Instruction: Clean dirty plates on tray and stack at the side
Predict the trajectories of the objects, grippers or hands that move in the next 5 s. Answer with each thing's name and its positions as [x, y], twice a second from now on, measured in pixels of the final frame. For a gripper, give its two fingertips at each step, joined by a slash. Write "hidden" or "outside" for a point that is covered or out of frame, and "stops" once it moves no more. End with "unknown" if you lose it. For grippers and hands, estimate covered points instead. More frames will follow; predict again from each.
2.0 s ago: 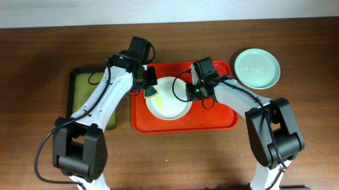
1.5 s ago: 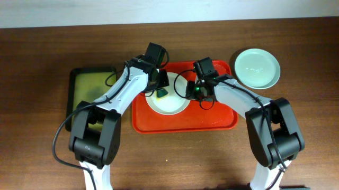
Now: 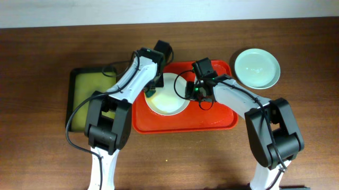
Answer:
green and yellow sponge: [150, 92] [153, 95] [148, 90] [127, 83] [112, 89] [100, 94] [96, 94] stops
white plate: [167, 94] [168, 95] [168, 94] [177, 86] [185, 79] [191, 72] [192, 66] [230, 64] [257, 67] stops
robot's left gripper: [147, 87]/[147, 87] [168, 90]/[168, 90] [147, 86]/[147, 86] [112, 74]/[112, 74] [89, 78]/[89, 78] [92, 91]/[99, 88] [71, 81]/[94, 66] stops
robot's right gripper: [191, 95]/[191, 95] [192, 95]/[192, 95] [192, 94]/[192, 94] [203, 62]/[203, 62] [193, 50]/[193, 50] [202, 64]/[202, 64] [202, 52]/[202, 52] [263, 59]/[263, 59] [271, 71]/[286, 83] [251, 73]/[276, 81] [232, 111]/[259, 112]

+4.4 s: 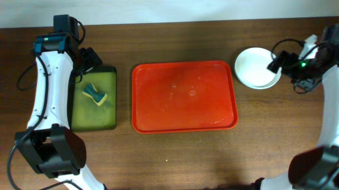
robot's left gripper: [71, 81]/[94, 66] [71, 81]/[95, 66] [71, 81]/[95, 66] [71, 81]/[95, 66] [71, 81]/[95, 66] [71, 81]/[95, 66] [71, 81]/[95, 66] [68, 84]/[93, 69] [65, 102]/[98, 94] [71, 118]/[102, 113] [78, 123]/[107, 119]
robot's right gripper: [267, 67]/[290, 79] [230, 111]/[258, 112] [233, 108]/[261, 106] [229, 119]/[255, 112] [228, 116]/[254, 108] [230, 117]/[256, 112] stops

